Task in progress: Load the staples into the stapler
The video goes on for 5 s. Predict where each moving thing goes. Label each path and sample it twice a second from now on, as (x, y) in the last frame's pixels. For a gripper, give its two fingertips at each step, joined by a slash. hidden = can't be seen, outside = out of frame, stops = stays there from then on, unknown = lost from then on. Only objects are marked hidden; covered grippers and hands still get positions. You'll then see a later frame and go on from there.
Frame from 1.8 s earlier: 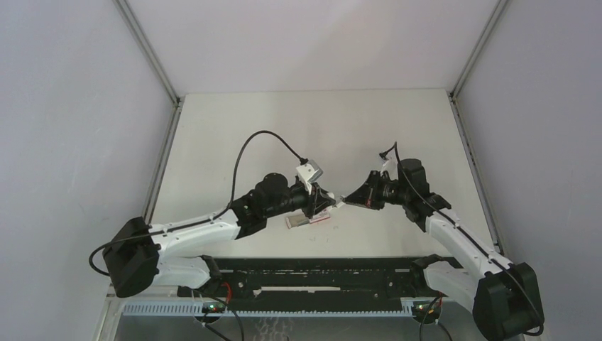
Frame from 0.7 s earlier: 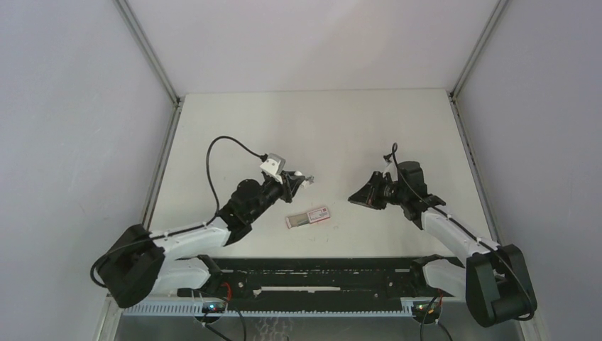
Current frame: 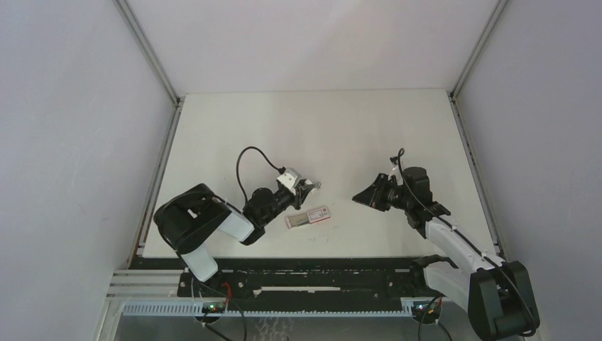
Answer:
robot's left gripper: (310, 181)/(313, 183) (307, 182)/(310, 184) (301, 178)/(308, 183) (294, 172)/(311, 182) (294, 206)/(302, 210) (294, 213)/(299, 216) (298, 219)/(300, 221) (300, 221)/(301, 222) (304, 222)/(304, 222) (306, 212)/(306, 212) (300, 218)/(306, 222)

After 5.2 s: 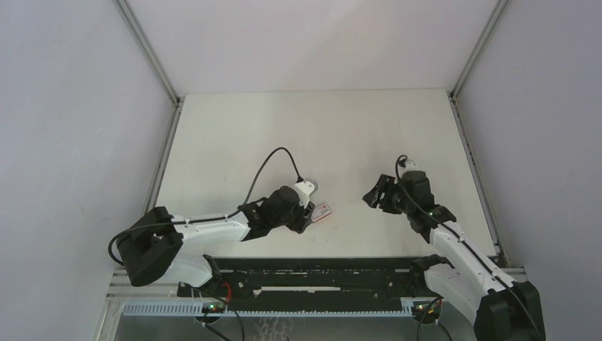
small pink stapler: hidden (417, 214) (417, 214) (411, 210) (384, 204) (355, 201) (343, 195) (340, 190) (339, 187) (338, 184) (327, 192)
robot's left gripper: (301, 214)/(311, 221) (297, 191)/(313, 202) (293, 191)/(310, 202) (290, 187)/(308, 197) (295, 190)/(312, 197) (320, 187)/(335, 194) (328, 196)/(342, 203) (336, 195)/(349, 201) (343, 197)/(347, 199) (337, 192)/(342, 195) (323, 195)/(328, 199)
robot's right gripper: (365, 197)/(379, 200) (410, 199)/(424, 213) (416, 206)/(429, 220) (415, 204)/(417, 205) (387, 197)/(391, 199) (351, 199)/(355, 201) (342, 184)/(346, 186) (340, 187)/(345, 189) (340, 188)/(344, 190) (337, 186)/(354, 189) (359, 179)/(376, 184)

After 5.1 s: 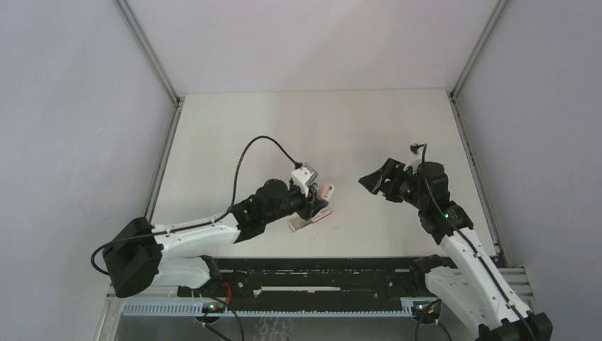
small pink stapler: (325, 193) (329, 203) (329, 205) (328, 206) (332, 195) (334, 187) (333, 187) (334, 185) (335, 182) (343, 176) (334, 186)
robot's left gripper: (323, 197)/(327, 202) (328, 205)/(331, 212) (327, 206)/(331, 213) (326, 206)/(330, 213) (312, 184)/(332, 203) (313, 185)/(334, 190) (316, 185)/(336, 188) (325, 187)/(334, 189) (319, 183)/(327, 184) (306, 194)/(314, 194) (305, 179)/(324, 184)
robot's right gripper: (360, 180)/(375, 185) (342, 199)/(347, 201) (338, 202)/(340, 202) (337, 202)/(337, 202) (342, 192)/(343, 192) (341, 188)/(342, 187) (339, 189)/(339, 189) (339, 188)/(339, 188) (346, 182)/(346, 182) (351, 177)/(351, 177) (341, 187)/(342, 187)

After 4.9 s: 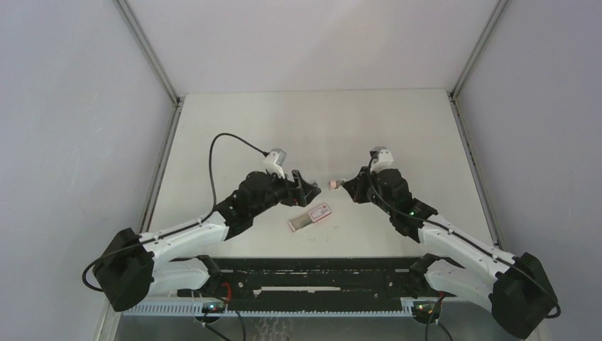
small pink stapler: (336, 184) (329, 193) (332, 189) (333, 190) (332, 190) (328, 192) (327, 191) (327, 191) (322, 193) (317, 198) (307, 198)
robot's left gripper: (302, 186)/(319, 189) (313, 181)/(332, 185) (310, 186)/(330, 191) (298, 200)/(318, 204) (305, 184)/(324, 190) (308, 187)/(328, 192) (308, 188)/(327, 192) (298, 196)/(317, 199) (286, 198)/(305, 200) (274, 191)/(293, 192) (277, 196)/(295, 197)
robot's right gripper: (345, 184)/(345, 184) (336, 192)/(337, 192) (340, 188)/(340, 188) (343, 186)/(344, 186) (337, 194)/(337, 194) (333, 191)/(333, 191) (335, 191)/(336, 191) (342, 187)/(343, 187) (341, 188)/(341, 188) (331, 190)/(332, 190) (322, 189)/(323, 189)

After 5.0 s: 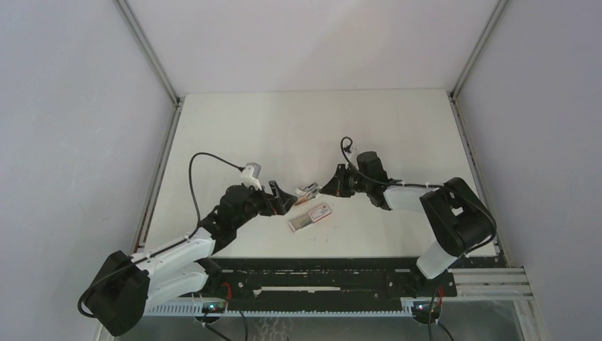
small pink stapler: (307, 198) (305, 199) (306, 198) (309, 196) (314, 195) (318, 193) stops
robot's left gripper: (277, 197)/(295, 197) (276, 197)/(295, 197) (276, 197)/(295, 197) (275, 197)/(294, 197) (273, 197)/(293, 197) (274, 199)/(293, 199) (274, 199)/(293, 199) (284, 207)/(298, 211) (298, 213)/(304, 216) (302, 218)/(307, 221) (302, 220)/(306, 223)
robot's right gripper: (322, 190)/(322, 190) (320, 191)/(320, 191) (320, 191)/(323, 191) (325, 188)/(331, 189) (330, 188)/(332, 188) (332, 190)/(336, 190) (338, 191)/(340, 192) (336, 195)/(340, 195) (339, 199)/(344, 199) (341, 202)/(346, 202) (343, 202)/(348, 202)

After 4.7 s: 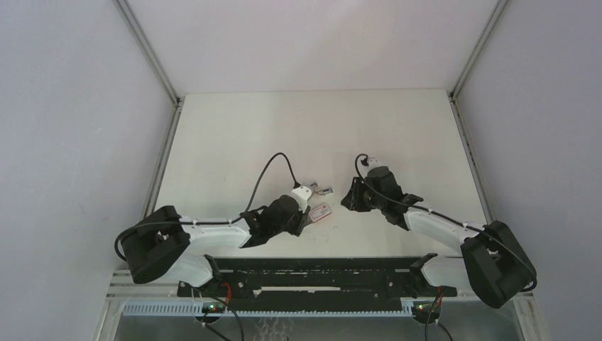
robot's left gripper: (302, 218)/(307, 221) (301, 220)/(306, 223) (304, 219)/(306, 221) (305, 195)/(307, 196) (309, 199)/(310, 200) (309, 203)/(309, 204) stops
robot's right gripper: (342, 202)/(347, 202) (343, 201)/(348, 201) (344, 197)/(349, 197) (336, 195)/(340, 193) (320, 199)/(322, 194) (313, 203)/(314, 198) (311, 205)/(310, 201) (310, 204)/(310, 203) (310, 203)/(310, 201) stops

